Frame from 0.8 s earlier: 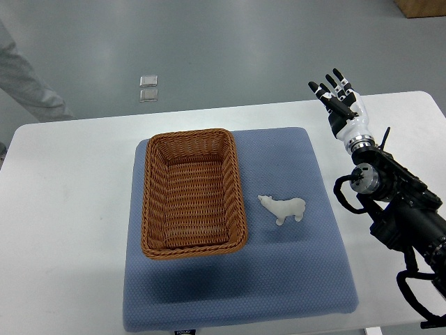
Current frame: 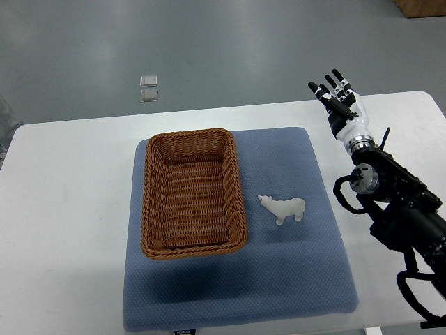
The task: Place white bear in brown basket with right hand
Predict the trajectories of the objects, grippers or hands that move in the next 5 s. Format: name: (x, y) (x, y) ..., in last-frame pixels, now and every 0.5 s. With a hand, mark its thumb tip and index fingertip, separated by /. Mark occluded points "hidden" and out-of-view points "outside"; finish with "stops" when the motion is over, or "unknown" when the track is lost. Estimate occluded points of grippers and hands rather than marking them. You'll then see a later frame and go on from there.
white and black robot hand: (310, 84)/(334, 70) (316, 80)/(340, 63) (321, 75)/(346, 56) (321, 74)/(345, 49) (296, 88)/(312, 49) (274, 124)/(266, 73) (289, 159)/(267, 115) (305, 195)/(268, 156) (306, 213)/(266, 178) (298, 220)/(261, 185) (293, 222)/(261, 192)

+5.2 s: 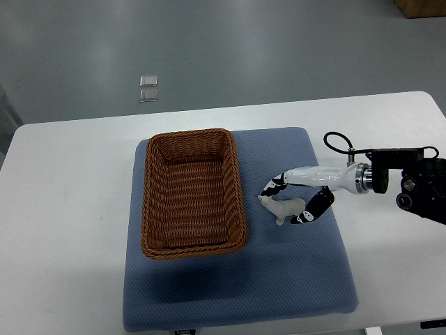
white toy bear: (283, 209) (279, 208) (282, 153) (205, 154) (188, 186) (187, 199) stops
white and black robot hand: (291, 221)/(263, 195) (286, 218)/(269, 201) (286, 164)/(271, 145) (213, 164)/(194, 147) (196, 195)/(177, 180) (196, 207)/(176, 194) (199, 211)/(169, 192) (204, 191)/(168, 156) (224, 100)/(225, 50) (280, 82)/(302, 55) (309, 79)/(338, 65)

